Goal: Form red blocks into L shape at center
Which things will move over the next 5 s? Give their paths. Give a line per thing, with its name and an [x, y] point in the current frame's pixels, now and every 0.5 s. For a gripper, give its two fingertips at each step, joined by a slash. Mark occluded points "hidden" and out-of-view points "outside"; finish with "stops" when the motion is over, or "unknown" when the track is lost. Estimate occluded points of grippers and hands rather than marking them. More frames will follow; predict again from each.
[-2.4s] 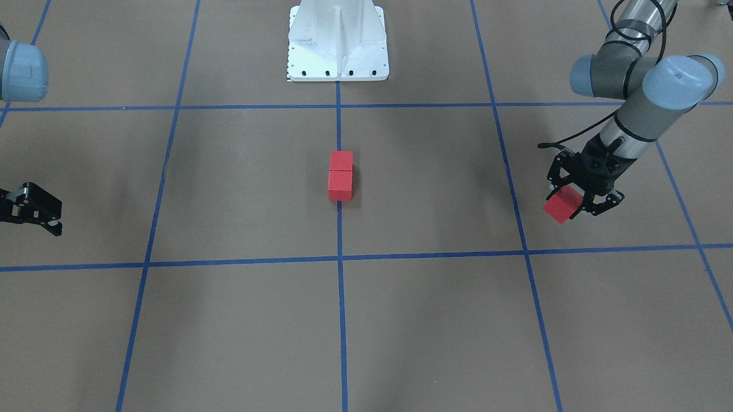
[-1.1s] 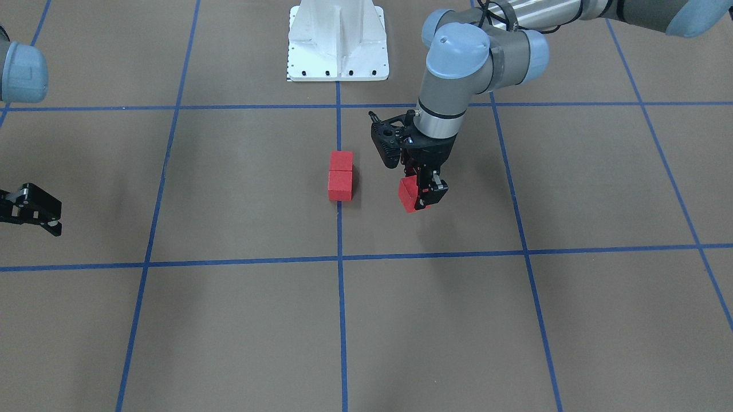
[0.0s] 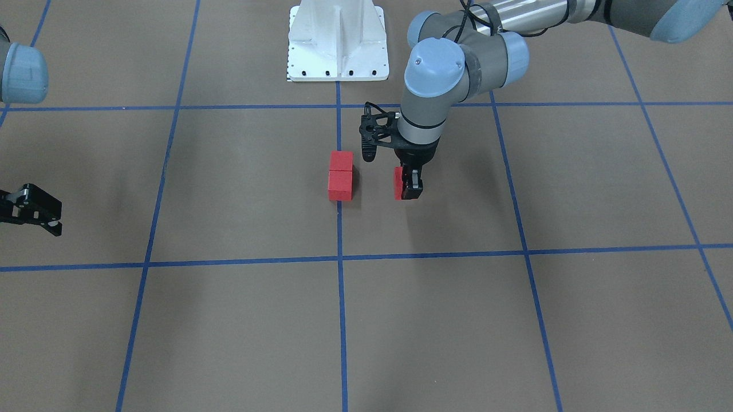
red block: [405, 183] [393, 182] [380, 181] [371, 180] stops
robot's left gripper: [404, 199]/[402, 178] [382, 202]/[383, 181] [372, 197]/[372, 177] [369, 194]/[369, 174] [369, 194]/[369, 174] [368, 194]/[368, 175] [367, 195]/[367, 176] [367, 197]/[367, 177] [365, 205]/[365, 186] [366, 205]/[365, 185] [365, 199]/[365, 179]

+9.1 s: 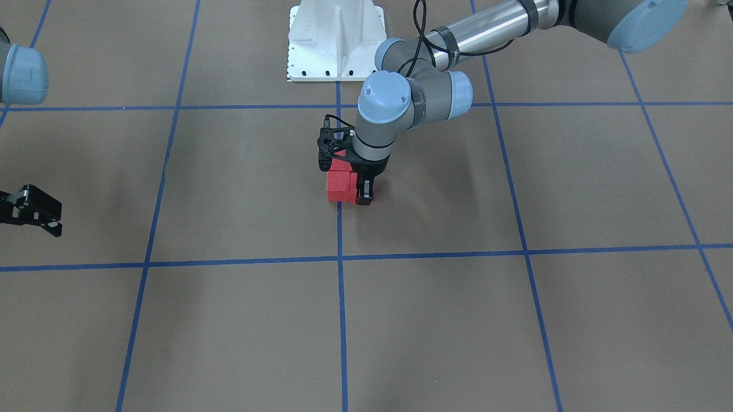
robot's left gripper: [360, 203]/[360, 184] [360, 206]/[360, 186] [359, 209]/[359, 179] [358, 208]/[359, 175] [361, 194]/[362, 159] [395, 202]/[387, 166] [467, 215]/[433, 184] [547, 207]/[498, 191] [660, 203]/[609, 195] outside/[708, 176] outside
robot's right gripper: [58, 232]/outside [59, 232]/outside [59, 232]/outside [59, 232]/outside [59, 232]/outside [59, 232]/outside [58, 231]/outside [54, 229]/outside outside outside outside

